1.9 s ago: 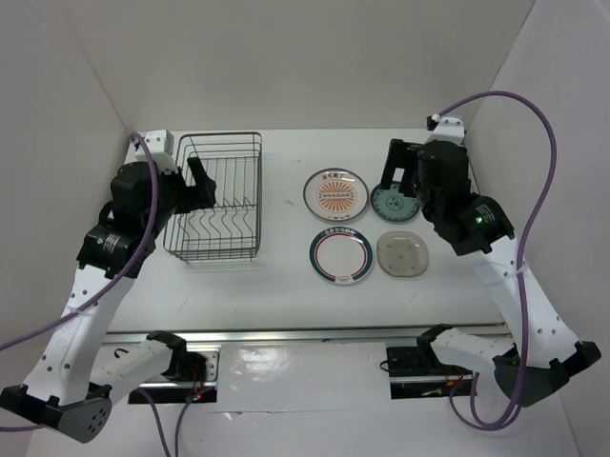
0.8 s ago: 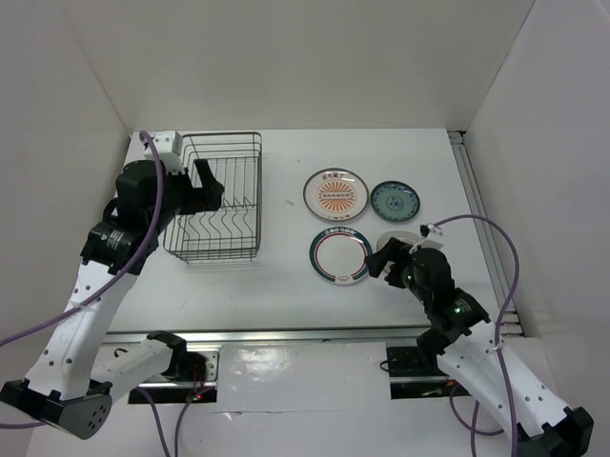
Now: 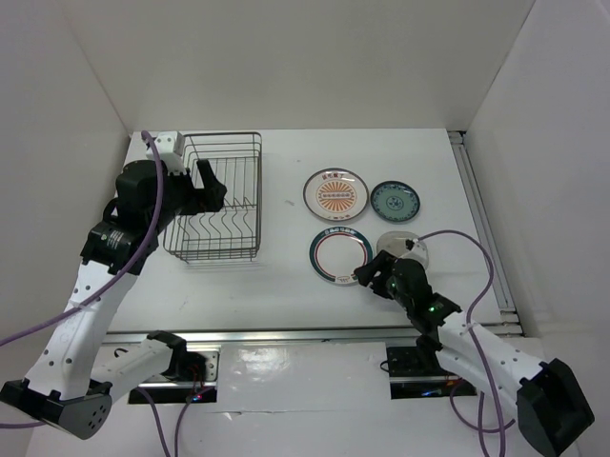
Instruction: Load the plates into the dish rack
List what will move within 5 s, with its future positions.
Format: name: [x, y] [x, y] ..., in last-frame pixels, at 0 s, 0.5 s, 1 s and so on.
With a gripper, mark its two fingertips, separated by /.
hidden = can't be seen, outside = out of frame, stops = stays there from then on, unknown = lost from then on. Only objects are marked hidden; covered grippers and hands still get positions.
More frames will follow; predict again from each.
white plate with green and red rim: [340, 255] [340, 255] [337, 254] [327, 256] [325, 255] [326, 245] [317, 236] [311, 233] [311, 232] [301, 219] [249, 185]
robot's left gripper: [190, 187]/[225, 187] [192, 188]/[227, 188] [192, 187]/[227, 188] [193, 187]/[228, 189] [196, 187]/[230, 189] [220, 192]/[251, 197] [239, 197]/[267, 204] [261, 212]/[284, 220] [280, 220]/[291, 225] [285, 223]/[285, 223] [226, 183]/[226, 183]
robot's right gripper: [355, 270]/[372, 278] [353, 269]/[368, 278] [351, 271]/[360, 276] [351, 272]/[353, 273] [350, 263]/[351, 264] [356, 254]/[357, 254] [348, 240]/[349, 240] [344, 237]/[345, 237] [343, 235]/[344, 235] [332, 236]/[351, 234] [334, 225]/[360, 227]

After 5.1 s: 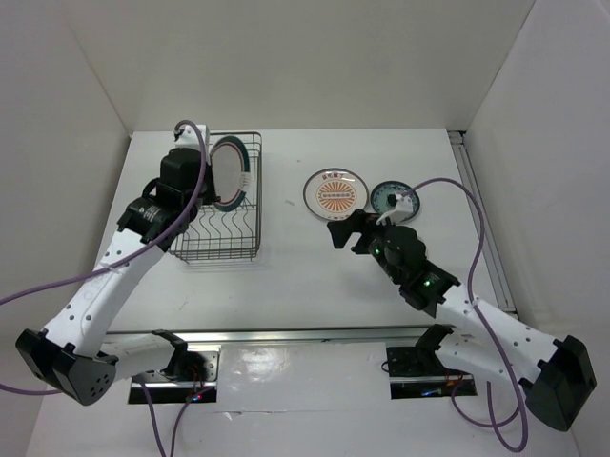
white plate with green and red rim: [229, 173] hidden hidden hidden hidden hidden [186, 210] stops
robot's left gripper: [208, 181]/[208, 181] [160, 172]/[160, 172] [160, 187]/[160, 187] [165, 191]/[165, 191] [172, 200]/[172, 200] [178, 209]/[181, 209] [170, 206]/[191, 207] [164, 196]/[201, 194] [183, 187]/[219, 186] [199, 189]/[233, 192] [205, 190]/[238, 194]
robot's right gripper: [329, 223]/[357, 224] [317, 229]/[345, 227] [312, 234]/[340, 230] [312, 234]/[339, 230] [312, 233]/[340, 229] [314, 231]/[341, 227] [315, 230]/[343, 226] [331, 220]/[360, 224] [336, 222]/[359, 233] [333, 209]/[351, 225] [337, 205]/[347, 218]

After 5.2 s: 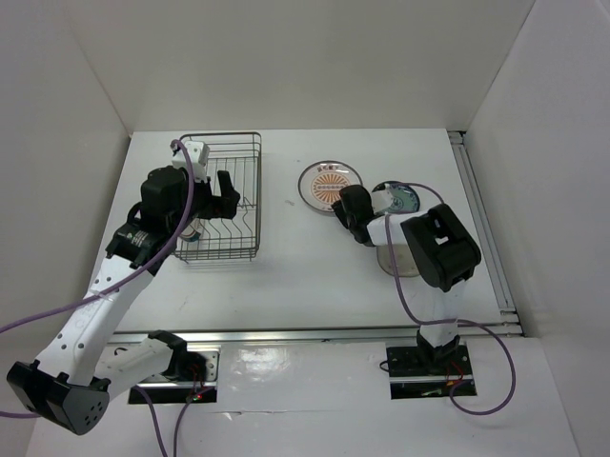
plate with orange sunburst: [331, 187] [331, 193] [319, 201] [284, 209] [277, 213] [251, 201] [213, 186] hidden hidden hidden [197, 206]
robot's left gripper: [205, 190]/[238, 194] [204, 190]/[238, 194] [219, 196]/[250, 201] [231, 197]/[260, 203] [253, 204]/[253, 204] [236, 196]/[236, 196] [173, 178]/[173, 178] [161, 182]/[161, 182] [168, 186]/[168, 186] [179, 195]/[179, 195] [171, 197]/[192, 198]
robot's right gripper: [337, 204]/[343, 213] [341, 207]/[341, 207] [351, 201]/[351, 201] [317, 212]/[317, 212] [313, 217]/[313, 217] [295, 216]/[311, 210] [300, 219]/[319, 212] [301, 226]/[320, 218] [302, 226]/[321, 218] [303, 224]/[322, 215] [306, 219]/[327, 213]

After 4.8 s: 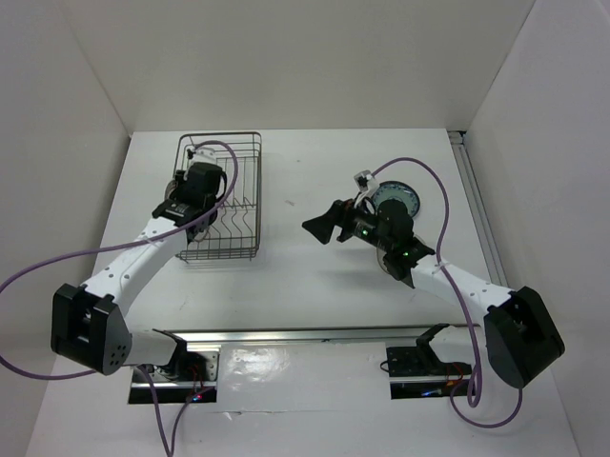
small blue patterned plate: [395, 202] [395, 202] [395, 202] [395, 202] [393, 201] [382, 193] [348, 193] [297, 207] [279, 207] [220, 183] [207, 196]
robot's left gripper: [177, 198]/[188, 199] [162, 187]/[200, 185] [205, 182]/[238, 188] [215, 184]/[246, 192] [217, 185]/[248, 193] [222, 188]/[253, 195] [240, 192]/[267, 199] [244, 194]/[267, 198] [262, 198]/[262, 198] [202, 180]/[202, 180] [186, 187]/[186, 187]
robot's right gripper: [304, 222]/[323, 215] [344, 199]/[371, 206] [409, 201]/[429, 221] [414, 205]/[429, 221] [411, 204]/[417, 211] [408, 211]/[408, 211] [353, 179]/[353, 179] [307, 198]/[307, 198] [305, 195]/[305, 195] [299, 198]/[315, 191] [309, 201]/[326, 194]

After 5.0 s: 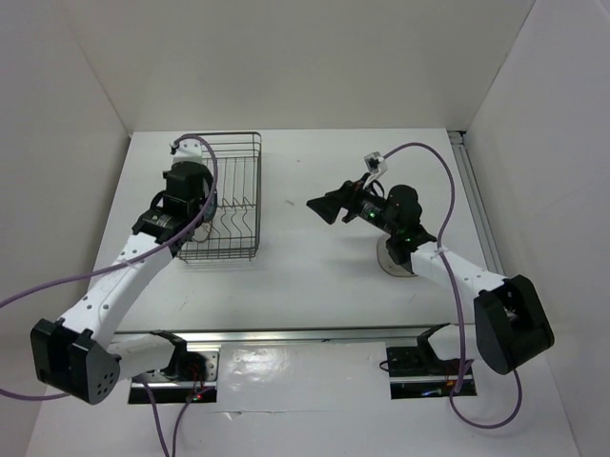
small blue patterned plate: [207, 196] [212, 203] [223, 211] stops
translucent gray glass plate: [402, 254] [402, 254] [402, 254] [402, 254] [402, 254] [400, 253] [395, 250] [384, 249] [372, 237] [322, 223] [285, 214]
robot's left gripper: [186, 187]/[186, 187] [193, 194]/[193, 194] [192, 195]/[206, 196] [184, 185]/[213, 184] [197, 182]/[226, 184] [199, 184]/[228, 186] [193, 183]/[224, 185] [179, 181]/[213, 180] [205, 183]/[236, 185] [241, 195]/[265, 196] [250, 197]/[270, 198]
robot's right gripper: [309, 201]/[326, 194] [330, 203]/[346, 198] [334, 203]/[349, 199] [372, 207]/[396, 220] [404, 248]/[423, 274] [401, 265]/[416, 292] [399, 264]/[409, 284] [400, 271]/[400, 271] [396, 247]/[396, 247] [340, 226]/[340, 226] [309, 213]/[309, 213]

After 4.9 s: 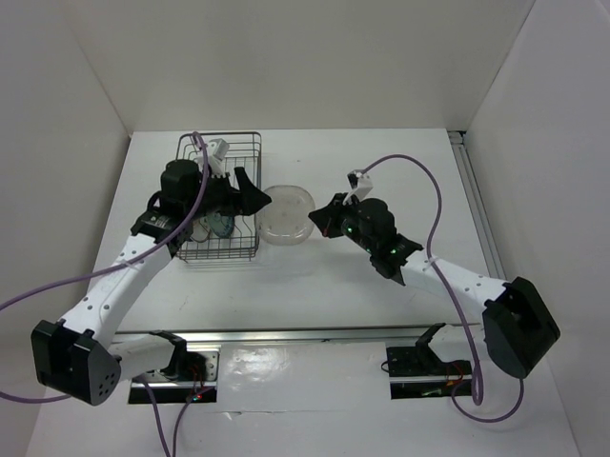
translucent gray glass plate: [285, 215] [284, 206] [241, 184] [217, 191] [215, 182] [215, 189] [216, 192] [220, 194] [226, 203] [232, 212] [232, 212]
robot's left gripper: [249, 197]/[270, 198] [261, 199]/[262, 199] [222, 183]/[222, 183] [194, 188]/[194, 188] [191, 175]/[192, 175] [196, 179]/[196, 179] [197, 182]/[197, 182] [201, 185]/[202, 185] [197, 188]/[218, 189] [186, 182]/[223, 180] [173, 211]/[209, 210]
robot's right gripper: [311, 213]/[311, 213] [310, 205]/[310, 205] [301, 204]/[326, 203] [315, 208]/[341, 209] [329, 207]/[354, 211] [332, 212]/[355, 216] [336, 215]/[358, 219] [339, 216]/[361, 221] [342, 218]/[363, 222] [358, 192]/[386, 196] [403, 190]/[440, 197]

